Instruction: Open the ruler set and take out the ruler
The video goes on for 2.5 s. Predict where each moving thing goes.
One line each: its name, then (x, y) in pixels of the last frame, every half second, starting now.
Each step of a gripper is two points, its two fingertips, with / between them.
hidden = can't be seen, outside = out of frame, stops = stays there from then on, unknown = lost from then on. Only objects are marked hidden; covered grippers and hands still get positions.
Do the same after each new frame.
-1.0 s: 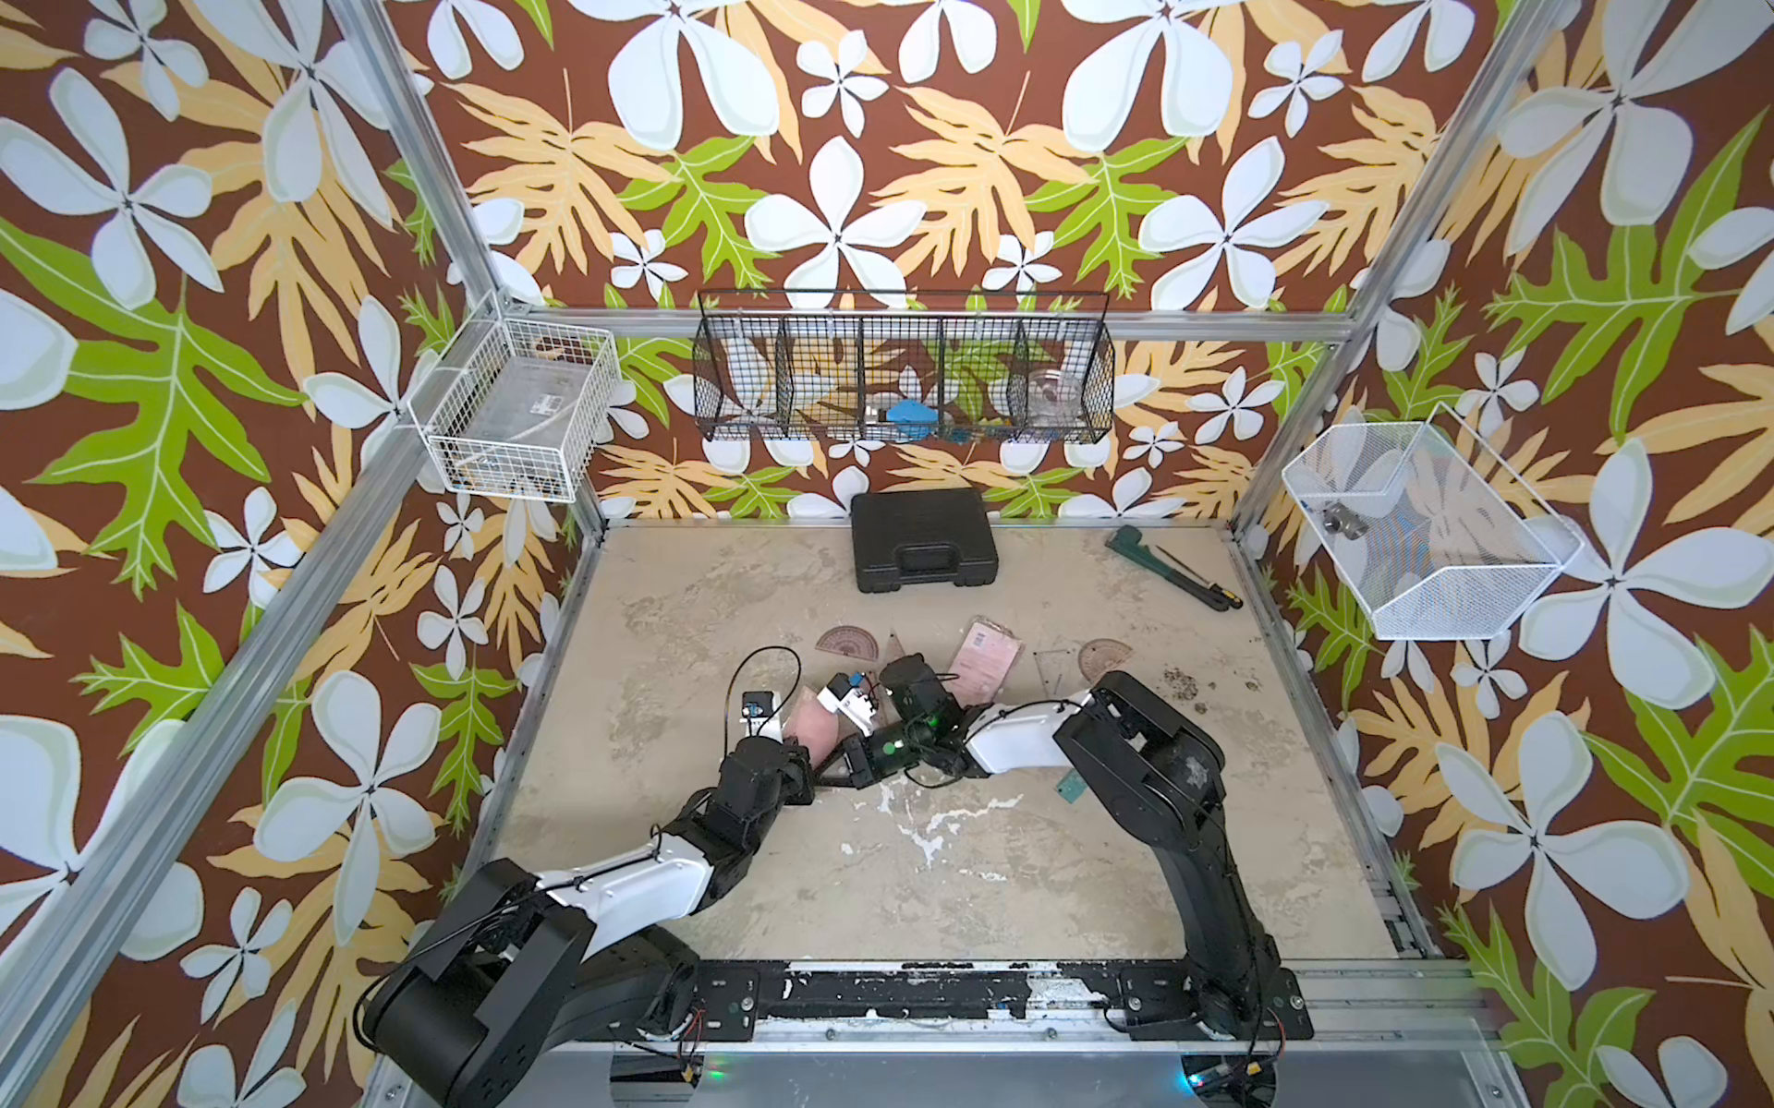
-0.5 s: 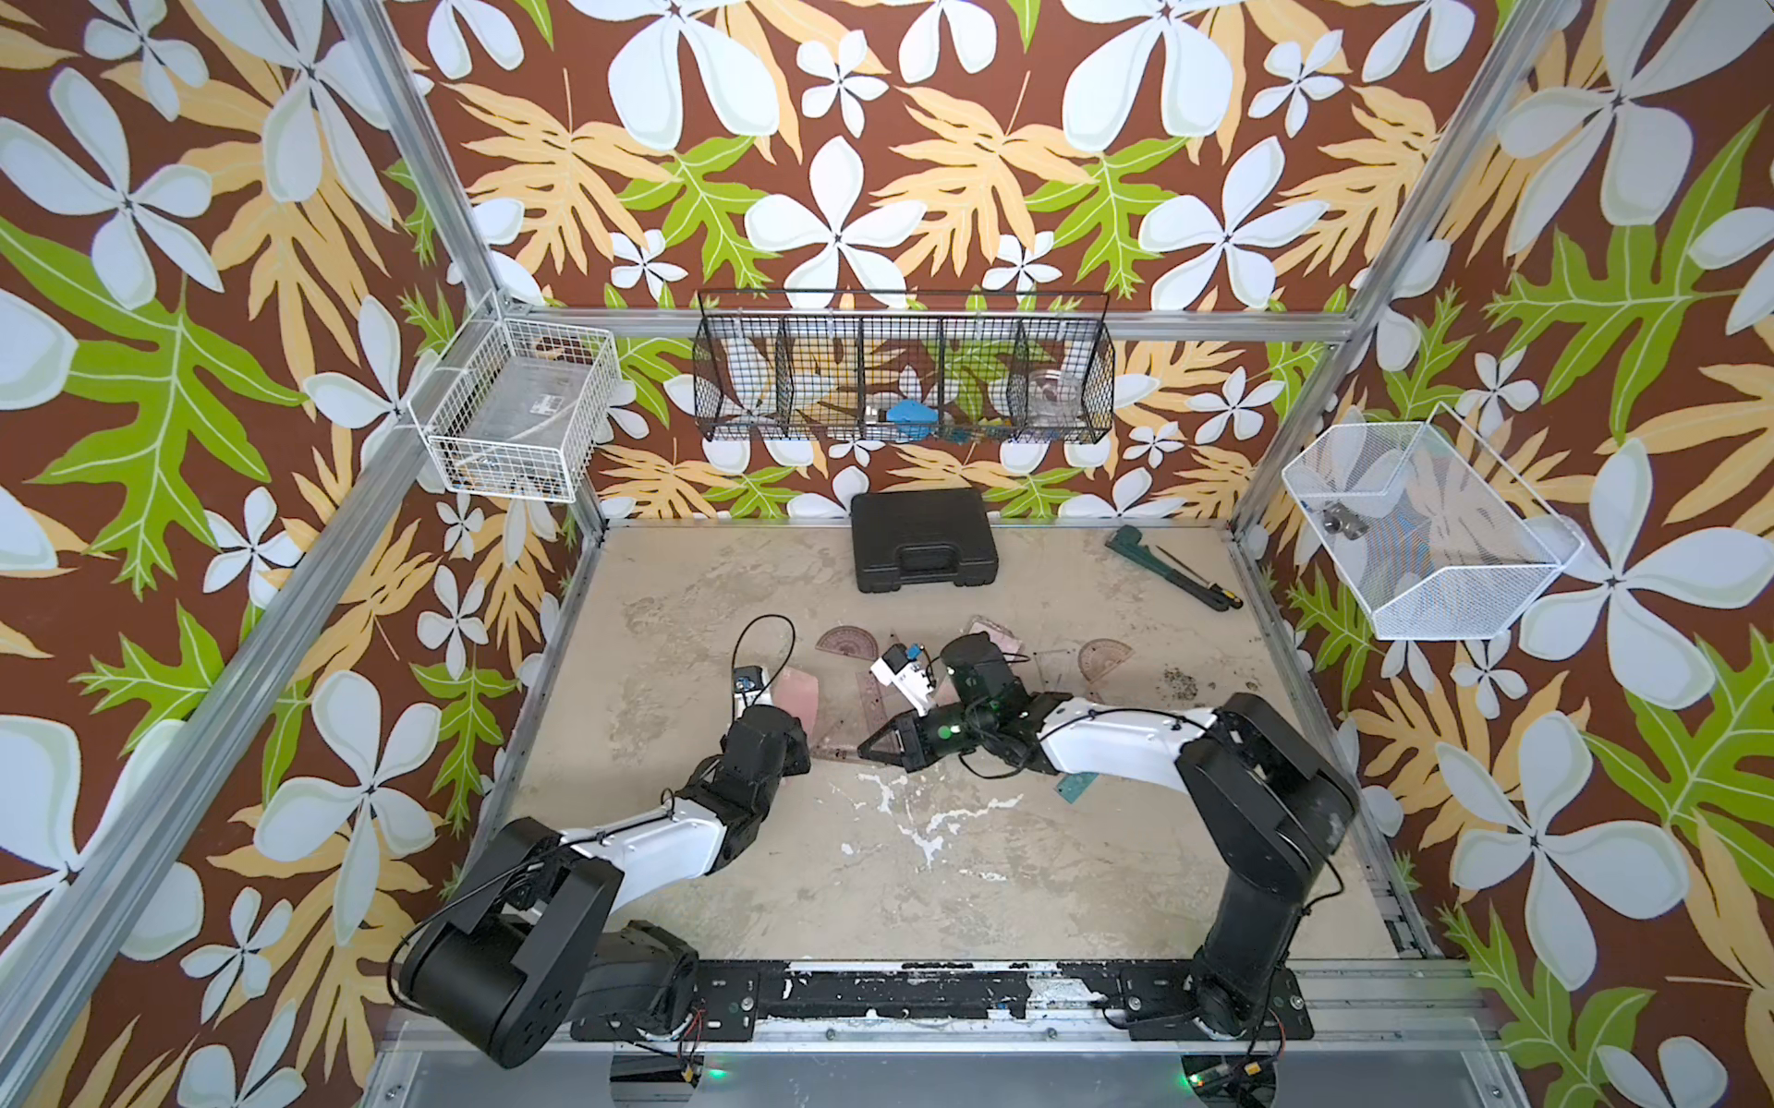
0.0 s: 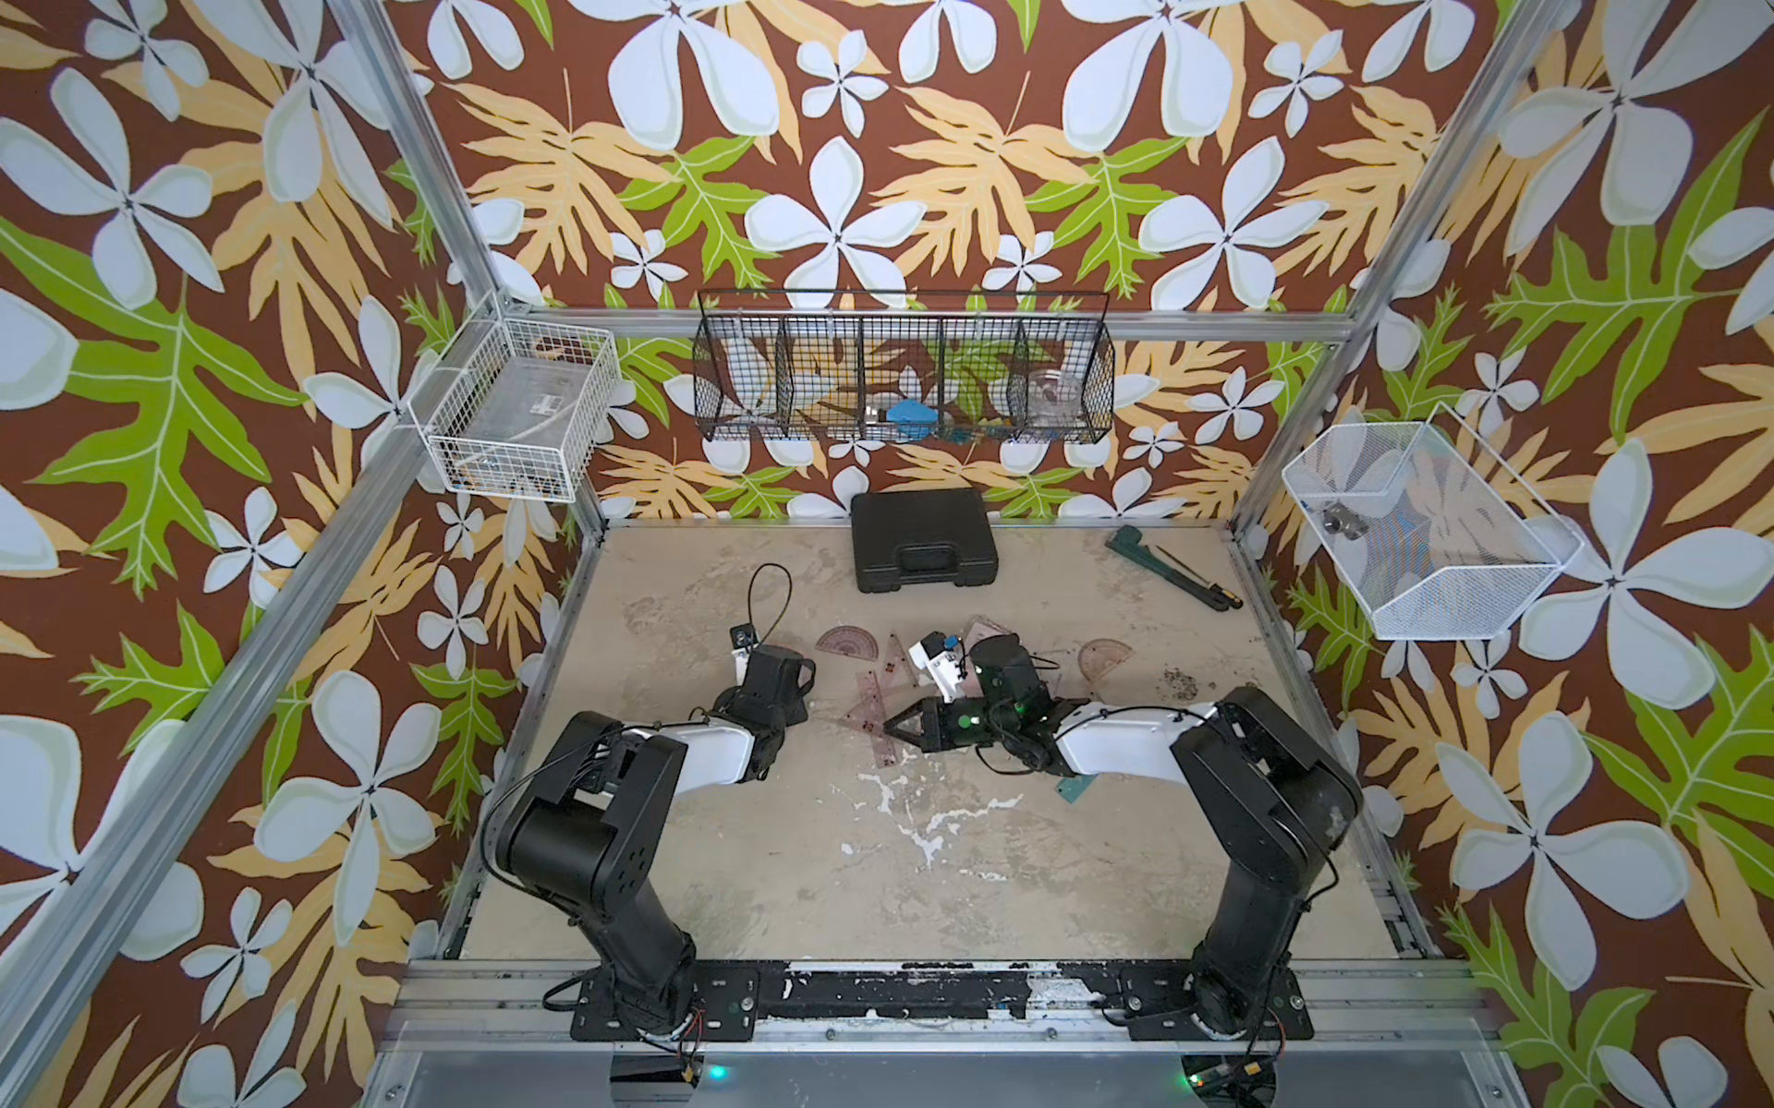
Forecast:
robot's left gripper: (767, 690)/(772, 689) (708, 676)/(766, 652) (639, 694)/(713, 668) stops
robot's right gripper: (885, 728)/(885, 728) (851, 728)/(867, 729) (960, 661)/(1015, 651) (1150, 668)/(1226, 688) (1152, 669)/(1226, 682) unknown

